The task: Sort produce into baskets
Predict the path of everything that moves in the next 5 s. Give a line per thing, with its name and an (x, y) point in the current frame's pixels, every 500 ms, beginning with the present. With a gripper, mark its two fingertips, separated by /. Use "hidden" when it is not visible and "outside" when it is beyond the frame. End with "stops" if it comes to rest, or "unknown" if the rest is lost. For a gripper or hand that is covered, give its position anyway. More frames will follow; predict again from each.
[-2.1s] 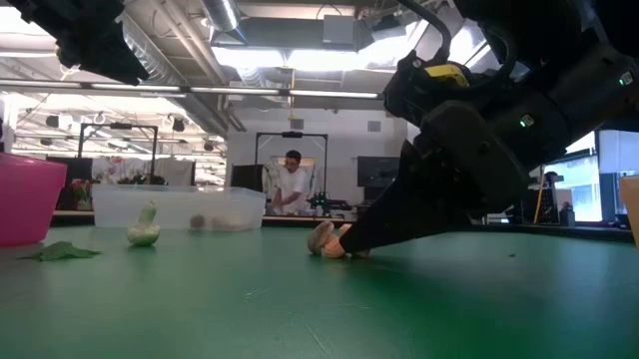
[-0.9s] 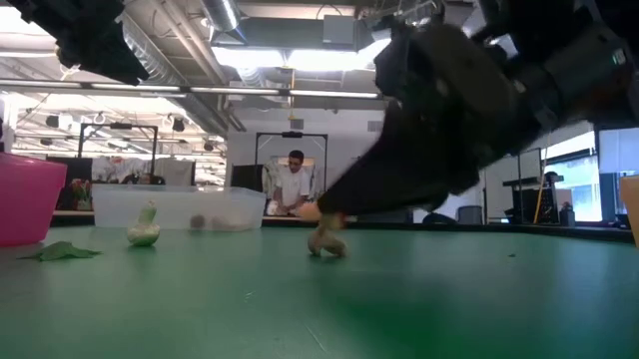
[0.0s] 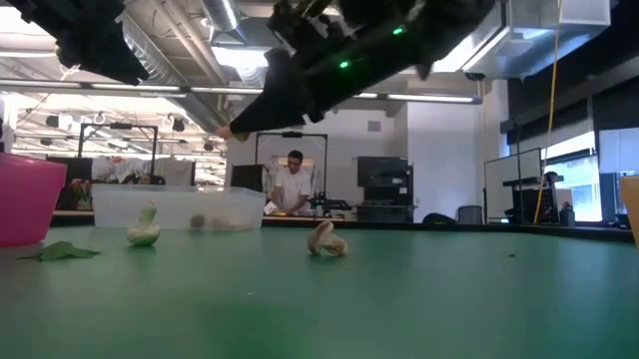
small tan mushroom: (233, 133) (236, 101) (227, 136) (226, 182) (221, 220) stops
brown-capped mushroom: (326, 239) (326, 239) (326, 239) (326, 239) (331, 241) (342, 245) (352, 249) (368, 254) (383, 259) (358, 257) (364, 258)
robot's right gripper: (235, 125)/(239, 125) (239, 91)/(244, 93) (225, 124)/(231, 125) (227, 152)/(233, 155) (218, 149)/(234, 156) (217, 145)/(227, 153) (338, 219)/(323, 218) (365, 182)/(348, 215) (353, 182)/(325, 200) (363, 221)/(335, 232) (369, 271)/(343, 269)

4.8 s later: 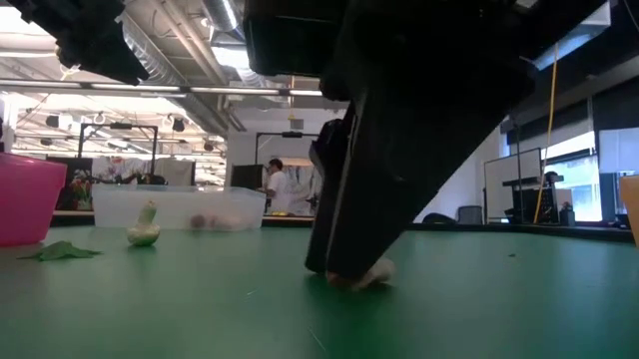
brown-capped mushroom: (358, 257) (373, 259) (359, 253) (317, 232) (254, 167) (212, 124) (205, 147) (185, 219) (173, 219) (177, 219) (179, 219)
robot's right gripper: (347, 263)/(323, 264) (413, 287)/(379, 273) (385, 283)/(366, 269) (354, 265)/(350, 262) (251, 179)/(251, 178) (207, 104)/(210, 105) (212, 132)/(215, 132) (210, 135)/(225, 137) (150, 136)/(162, 145) (124, 178)/(139, 180) (127, 236)/(145, 231)

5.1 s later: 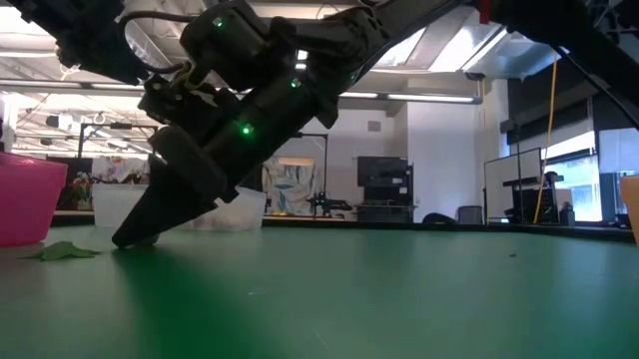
pale long-stemmed mushroom: (144, 226) (142, 226) hidden hidden hidden (232, 215) stops
robot's left gripper: (139, 84)/(148, 79) (139, 84)/(148, 79) (139, 84)/(148, 79) (139, 84)/(148, 79) (139, 84)/(148, 79) (139, 84)/(148, 79) (139, 84)/(148, 79) (139, 84)/(148, 79) (139, 84)/(148, 79) (138, 83)/(148, 79) (143, 69)/(155, 63)
robot's right gripper: (128, 237)/(147, 231) (135, 236)/(144, 234) (158, 194)/(165, 193) (202, 150)/(208, 149) (219, 155)/(233, 156) (219, 153)/(239, 154) (204, 55)/(220, 67) outside outside outside outside

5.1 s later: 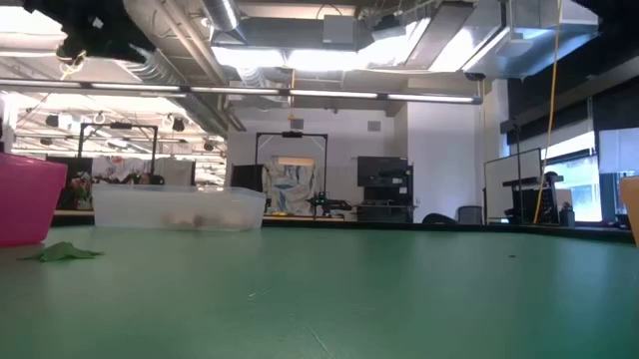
robot's left gripper: (146, 63)/(156, 54) (114, 41)/(117, 24) (153, 78)/(157, 61) (163, 66)/(147, 41) (158, 79)/(139, 56) stops
robot's right gripper: outside outside/(538, 14) (532, 19)/(514, 49) (531, 33)/(509, 62) (524, 79)/(503, 100) (520, 83)/(497, 101) (518, 86)/(496, 103) stops

